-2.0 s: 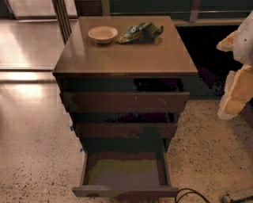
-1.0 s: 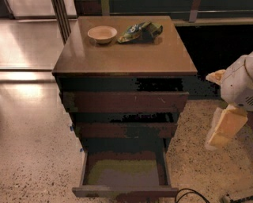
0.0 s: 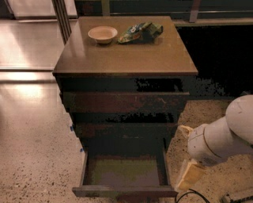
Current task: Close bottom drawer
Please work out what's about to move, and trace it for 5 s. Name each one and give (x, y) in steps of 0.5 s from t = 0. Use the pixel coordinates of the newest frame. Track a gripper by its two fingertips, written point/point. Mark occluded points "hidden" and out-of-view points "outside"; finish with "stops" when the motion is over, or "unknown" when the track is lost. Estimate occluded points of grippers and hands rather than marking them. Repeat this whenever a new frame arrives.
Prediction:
robot gripper: (179, 127)/(178, 190) (177, 129)/(176, 191) (169, 135)/(170, 194) (161, 142)/(163, 196) (157, 150)/(156, 201) (155, 154)/(151, 201) (155, 153)/(150, 201) (160, 159)/(157, 201) (162, 169)/(163, 201) (160, 172)/(162, 201) (158, 172)/(161, 201)

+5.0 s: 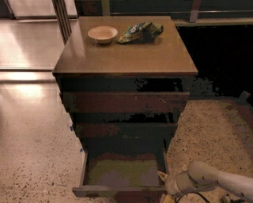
robot gripper: (158, 172)/(161, 201) (155, 172)/(159, 201) (153, 173)/(159, 201) (153, 174)/(157, 201) (153, 175)/(156, 201) (152, 180)/(155, 201) (149, 192)/(151, 201) (146, 201)/(147, 201) (146, 200)/(147, 201) (147, 197)/(147, 199) (146, 193)/(147, 195)

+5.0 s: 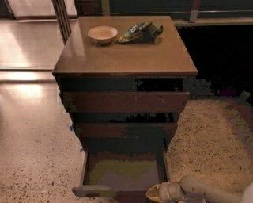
dark grey drawer: (125, 167) (125, 160) (125, 160) (125, 159) (125, 158) (125, 155) (125, 154) (125, 151) (125, 147) stops
robot gripper: (146, 193)/(147, 195) (147, 188)/(147, 190) (147, 184)/(147, 185) (145, 181)/(146, 183) (145, 182)/(145, 184) (145, 180)/(145, 182) (146, 178)/(146, 180) (146, 173)/(146, 175) (146, 167)/(145, 169) (146, 166)/(145, 168) (145, 164)/(145, 166)

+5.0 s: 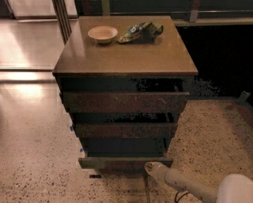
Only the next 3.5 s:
dark grey drawer: (125, 146) (125, 144) (125, 142) (125, 140) (125, 137) stops
robot gripper: (145, 164)/(145, 166) (145, 161)/(144, 163) (144, 159)/(143, 160) (143, 156)/(142, 158) (142, 151)/(142, 153) (142, 151)/(141, 152) (142, 151)/(141, 152) (142, 149)/(141, 150)

